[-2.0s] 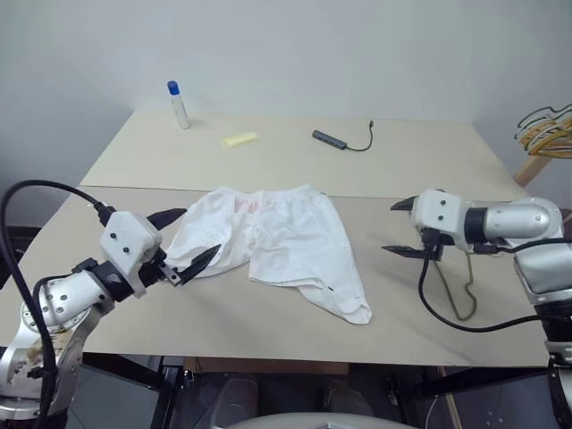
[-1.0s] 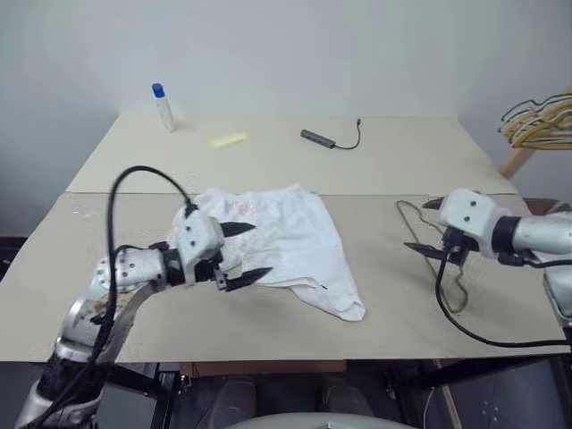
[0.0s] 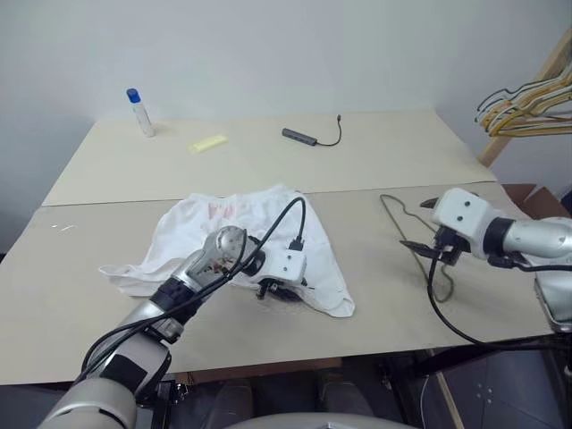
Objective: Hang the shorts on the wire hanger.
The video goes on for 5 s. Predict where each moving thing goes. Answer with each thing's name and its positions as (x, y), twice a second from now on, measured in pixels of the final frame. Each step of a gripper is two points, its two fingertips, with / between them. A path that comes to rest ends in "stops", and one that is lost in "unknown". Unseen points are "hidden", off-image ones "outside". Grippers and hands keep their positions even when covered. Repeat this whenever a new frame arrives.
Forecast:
white shorts: (244, 248) (229, 249) (188, 246) (191, 248) (191, 248) (182, 251) (182, 251) (181, 253) (182, 253) (182, 253) (214, 229)
left gripper: (307, 285)/(302, 300) (258, 286)/(256, 291) (167, 276)/(164, 282) (164, 283)/(161, 289) (164, 282)/(161, 288) (149, 297)/(146, 326) (164, 313)/(153, 368) (192, 324)/(199, 362) (201, 315)/(213, 351) (200, 315)/(205, 324) (192, 289)/(192, 294)
right gripper: (419, 205)/(399, 241) (416, 203)/(394, 238) (372, 206)/(357, 241) (289, 220)/(291, 255) (268, 236)/(273, 241) (268, 246)/(271, 249) (268, 242)/(271, 247) (268, 239)/(271, 244) (268, 239)/(271, 243) (268, 238)/(271, 242) (300, 210)/(301, 214)

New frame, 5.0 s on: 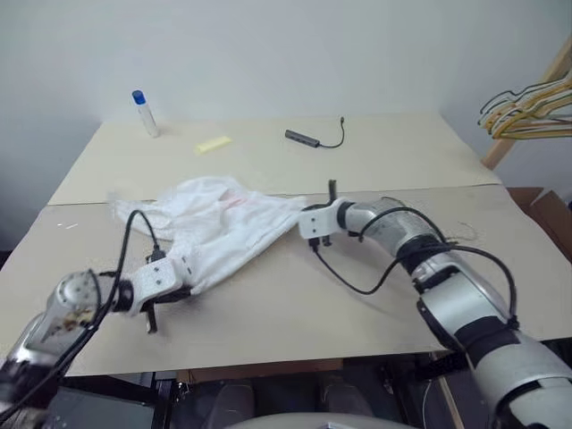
white shorts: (214, 229) (246, 238) (258, 226) (259, 169) (249, 189) (250, 231) (250, 273) (249, 273) stops
green wire hanger: (430, 242) (422, 240) (425, 241) (424, 238) (416, 235) (421, 238) (425, 241) (422, 241) (416, 238) (387, 224) (343, 204)
left gripper: (192, 289)/(192, 294) (175, 295)/(173, 301) (201, 228)/(200, 234) (199, 138)/(199, 144) (174, 239)/(173, 243) (177, 300)/(174, 321) (181, 361)/(175, 400) (210, 269)/(215, 321) (232, 227)/(240, 286) (243, 220)/(251, 267) (256, 212)/(263, 238)
right gripper: (300, 210)/(301, 214) (329, 253)/(329, 259) (333, 208)/(335, 213) (332, 138)/(333, 143) (337, 200)/(338, 205) (337, 243)/(343, 256) (338, 286)/(348, 307) (398, 238)/(384, 257) (412, 237)/(389, 253) (390, 239)/(371, 251) (354, 229)/(342, 237)

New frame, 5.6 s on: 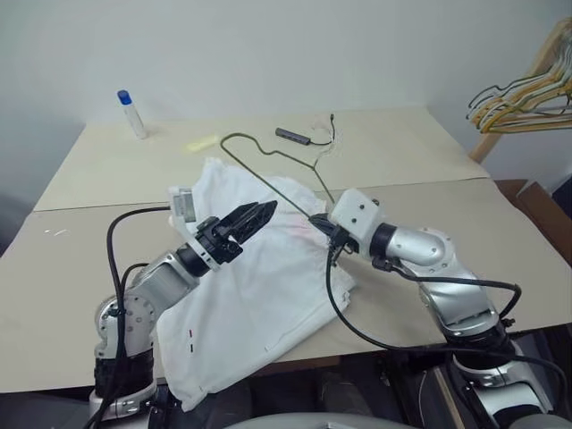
green wire hanger: (290, 179) (282, 178) (277, 178) (247, 163) (229, 152) (235, 157) (237, 161) (287, 171) (365, 210) (382, 245) (377, 249)
left gripper: (271, 202)/(277, 202) (266, 189)/(271, 189) (258, 178)/(262, 179) (216, 159)/(218, 163) (183, 149)/(186, 154) (189, 154)/(192, 159) (197, 165)/(200, 173) (216, 210)/(223, 236) (211, 234)/(221, 272) (220, 238)/(228, 279) (222, 244)/(230, 286)
right gripper: (311, 216)/(308, 220) (308, 214)/(302, 230) (308, 212)/(297, 243) (319, 226)/(312, 255) (300, 249)/(304, 270) (283, 259)/(285, 275) (279, 266)/(278, 270) (311, 263)/(310, 267) (379, 279)/(379, 284) (402, 303)/(402, 307) (393, 303)/(393, 307)

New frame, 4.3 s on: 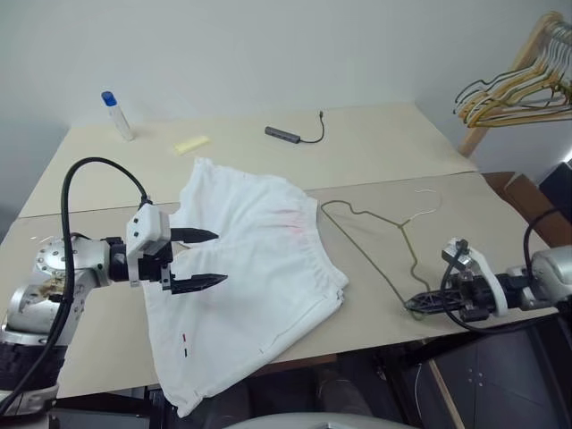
green wire hanger: (384, 243) (379, 248) (376, 246) (374, 247) (374, 244) (380, 238) (382, 240) (378, 240) (380, 243) (370, 242) (357, 238)
left gripper: (219, 236)/(228, 276) (221, 242)/(229, 283) (222, 245)/(230, 287) (223, 249)/(231, 291) (224, 254)/(232, 295) (225, 256)/(233, 297) (225, 258)/(233, 299) (226, 259)/(234, 299) (226, 260)/(233, 300) (227, 262)/(234, 303) (227, 264)/(235, 306)
right gripper: (405, 303)/(405, 307) (397, 303)/(397, 307) (394, 301)/(394, 306) (397, 305)/(397, 310) (396, 299)/(396, 303) (398, 291)/(398, 295) (400, 294)/(400, 298) (397, 294)/(398, 299) (400, 296)/(400, 301) (393, 294)/(394, 298) (384, 290)/(385, 294)

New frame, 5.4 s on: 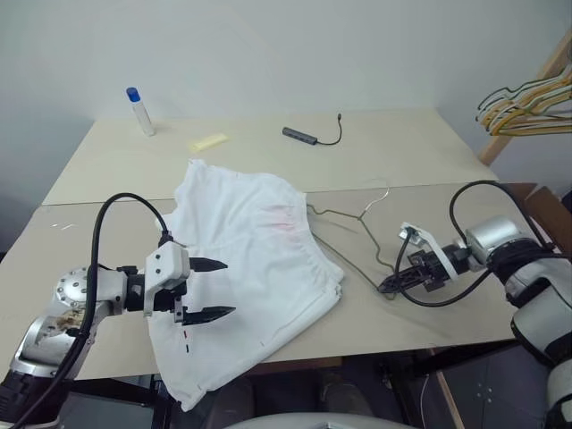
white shorts: (238, 273) (233, 271) (231, 271) (227, 273) stops
green wire hanger: (347, 236) (339, 231) (333, 232) (332, 235) (328, 224) (326, 211) (337, 208) (351, 218) (354, 231) stops
left gripper: (228, 266)/(236, 308) (231, 267)/(240, 309) (237, 258)/(249, 296) (252, 270)/(263, 307) (258, 276)/(268, 313) stops
right gripper: (377, 287)/(378, 291) (371, 281)/(373, 285) (367, 282)/(368, 285) (367, 285)/(368, 288) (359, 274)/(360, 278) (354, 261)/(355, 265) (364, 259)/(364, 263) (375, 268)/(376, 272) (380, 280)/(381, 284) stops

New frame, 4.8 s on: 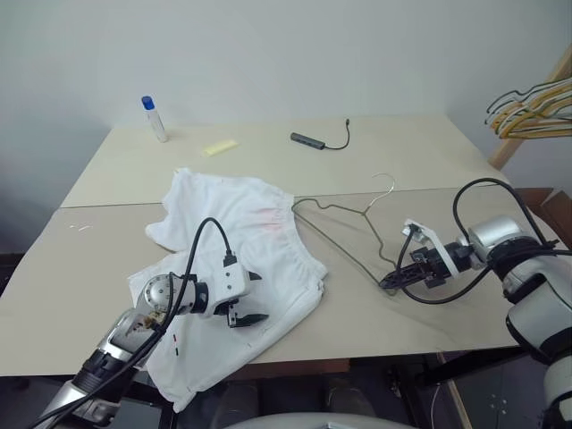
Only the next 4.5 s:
white shorts: (227, 277) (227, 277) (227, 277) (227, 277) (227, 276) (228, 273) (230, 267) (227, 260) (219, 270) (211, 281)
green wire hanger: (351, 232) (352, 232) (352, 233) (346, 232) (331, 228) (314, 223) (308, 198) (302, 184) (277, 200) (252, 216)
left gripper: (262, 278)/(269, 315) (262, 278)/(269, 315) (262, 278)/(269, 315) (262, 278)/(269, 315) (263, 278)/(270, 315) (264, 277)/(272, 315) (258, 269)/(267, 307) (224, 233)/(238, 269) (207, 202)/(213, 242) (190, 172)/(189, 214)
right gripper: (378, 283)/(380, 287) (380, 283)/(381, 287) (378, 284)/(379, 287) (376, 283)/(377, 286) (365, 278)/(366, 282) (347, 268)/(349, 272) (335, 249)/(336, 252) (328, 240)/(329, 244) (318, 249)/(319, 252) (308, 257)/(310, 261)

